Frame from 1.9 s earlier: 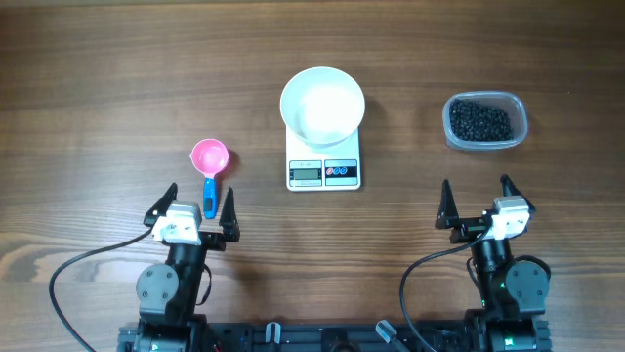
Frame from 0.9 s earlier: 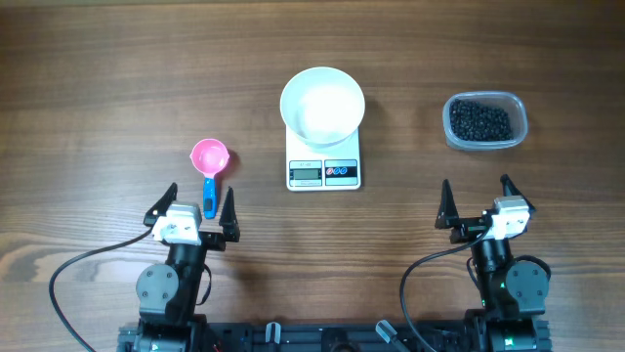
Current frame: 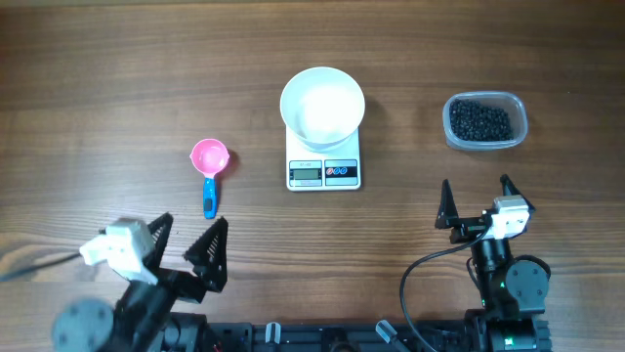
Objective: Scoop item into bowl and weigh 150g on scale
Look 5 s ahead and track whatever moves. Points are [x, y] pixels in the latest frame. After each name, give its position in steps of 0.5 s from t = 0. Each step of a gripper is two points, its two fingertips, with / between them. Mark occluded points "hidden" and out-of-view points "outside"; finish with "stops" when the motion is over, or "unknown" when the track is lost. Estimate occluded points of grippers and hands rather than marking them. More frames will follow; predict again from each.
pink scoop with blue handle: [210, 170] [210, 170] [210, 170] [210, 170] [210, 170] [213, 169] [209, 175] [213, 167] [212, 164] [207, 154] [226, 128]
left gripper: [169, 213]/[224, 218] [196, 163]/[220, 197] [213, 154]/[227, 184] [216, 160]/[229, 186] [219, 165]/[230, 188] [212, 170]/[224, 192] [213, 176]/[222, 193] [234, 178]/[241, 188] [247, 181]/[254, 186] [244, 169]/[251, 176] [269, 143]/[276, 150]
right gripper: [446, 179]/[504, 175] [446, 179]/[504, 175] [446, 179]/[504, 175] [446, 179]/[504, 175] [446, 179]/[504, 175] [446, 179]/[504, 175] [446, 179]/[504, 175] [437, 183]/[488, 176] [436, 185]/[452, 181] [469, 226]/[501, 205] [419, 194]/[428, 178]

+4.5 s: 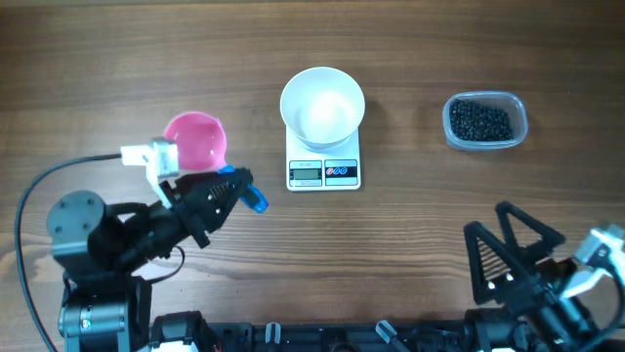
pink scoop with blue handle: [207, 154] [226, 128] [240, 111] [251, 98] [252, 91] [249, 90] [248, 90] [248, 90] [251, 92] [251, 93] [340, 124]
left gripper: [244, 169]/[251, 176] [269, 143]/[276, 150] [286, 124]/[293, 130] [297, 110]/[303, 115] [298, 100]/[304, 105] [295, 96]/[301, 102] [295, 96]/[301, 102] [295, 96]/[301, 102] [297, 98]/[304, 104] [304, 101]/[310, 108] [297, 130]/[302, 137]
right gripper: [469, 226]/[501, 205] [419, 194]/[428, 178] [369, 165]/[370, 153] [320, 137]/[323, 128] [300, 125]/[304, 118] [298, 125]/[303, 118] [298, 125]/[303, 118] [298, 125]/[303, 118] [298, 125]/[303, 118] [297, 126]/[301, 119] [370, 149]/[374, 143]

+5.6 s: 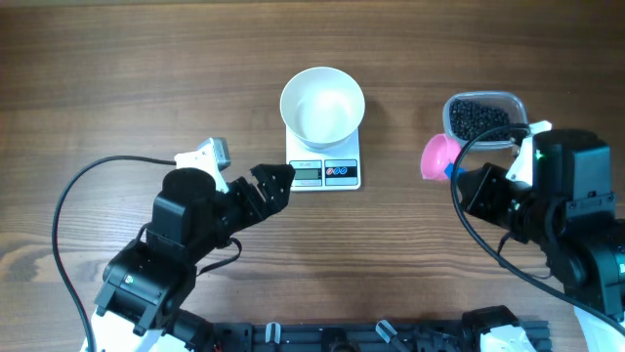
pink scoop with blue handle: [447, 161] [450, 144] [454, 127] [457, 110] [486, 51] [523, 41] [555, 45] [551, 55] stops
left gripper: [289, 166]/[294, 172] [285, 160]/[291, 177] [282, 154]/[287, 183] [278, 148]/[284, 188] [296, 166]/[297, 206] [321, 179]/[322, 214] [332, 172]/[333, 195] [338, 170]/[338, 192] stops
right gripper: [458, 177]/[463, 171] [459, 160]/[464, 154] [460, 143]/[466, 138] [461, 126]/[468, 121] [490, 86]/[499, 83] [519, 76]/[530, 74] [548, 79]/[558, 77] [543, 87]/[554, 85] stops

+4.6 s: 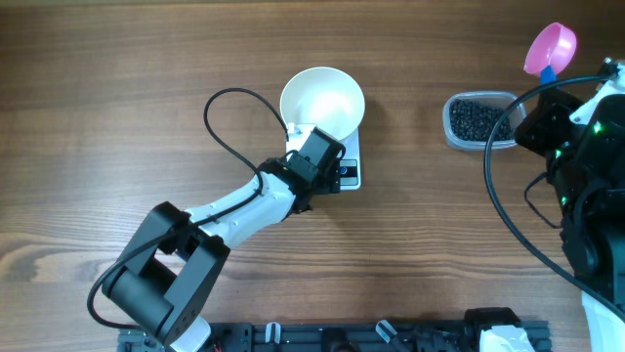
pink scoop with blue handle: [550, 59] [550, 59] [549, 59] [547, 60] [547, 60] [546, 62] [546, 63] [546, 62] [543, 61] [541, 60] [540, 66]
left gripper: [339, 170]/[339, 192] [339, 170]/[339, 192] [341, 170]/[341, 192] [340, 170]/[340, 192] [340, 170]/[340, 192] [338, 172]/[338, 193] [335, 168]/[335, 197] [327, 162]/[326, 203] [301, 164]/[303, 204] [276, 165]/[280, 206] [274, 165]/[278, 206]

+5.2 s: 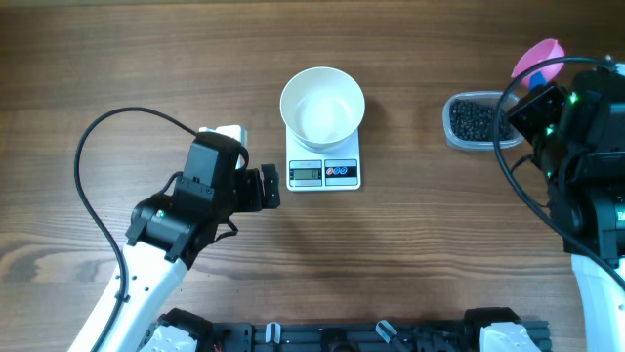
pink scoop with blue handle: [539, 69] [557, 67] [575, 65] [549, 58] [531, 56] [522, 70] [516, 82] [513, 86] [511, 88] stops
left gripper: [274, 165]/[278, 206] [274, 165]/[278, 206] [274, 165]/[278, 206] [274, 165]/[278, 206] [274, 164]/[279, 205] [291, 182]/[286, 222] [304, 193]/[292, 232] [306, 189]/[293, 229] [310, 190]/[297, 228] [303, 183]/[290, 222] [303, 180]/[291, 219]
right gripper: [534, 88]/[545, 84] [542, 86]/[552, 82] [550, 84]/[559, 81] [532, 77]/[543, 75] [521, 75]/[532, 74] [515, 86]/[525, 84] [510, 95]/[520, 93] [508, 96]/[518, 95] [507, 98]/[517, 97] stops

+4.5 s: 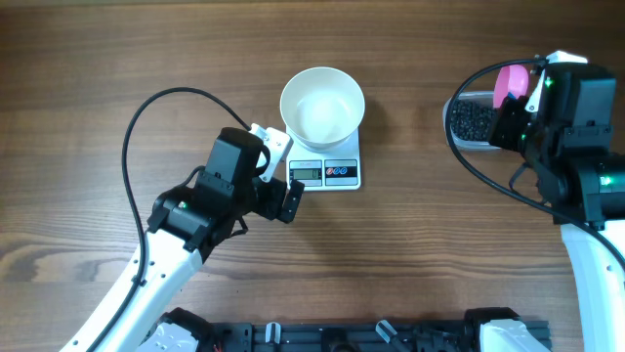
pink scoop with blue handle: [511, 91] [510, 92] [510, 94] [531, 104] [538, 97] [533, 86] [530, 87] [530, 87] [555, 78] [570, 73] [548, 84]
right gripper: [507, 100]/[517, 99] [506, 101]/[516, 100] [506, 102]/[516, 101] [535, 116]/[542, 110] [545, 112]/[552, 105] [542, 104]/[549, 97] [540, 104]/[548, 97] [541, 102]/[549, 95] [559, 94]/[567, 87] [571, 89]/[579, 83] [554, 101]/[562, 94]

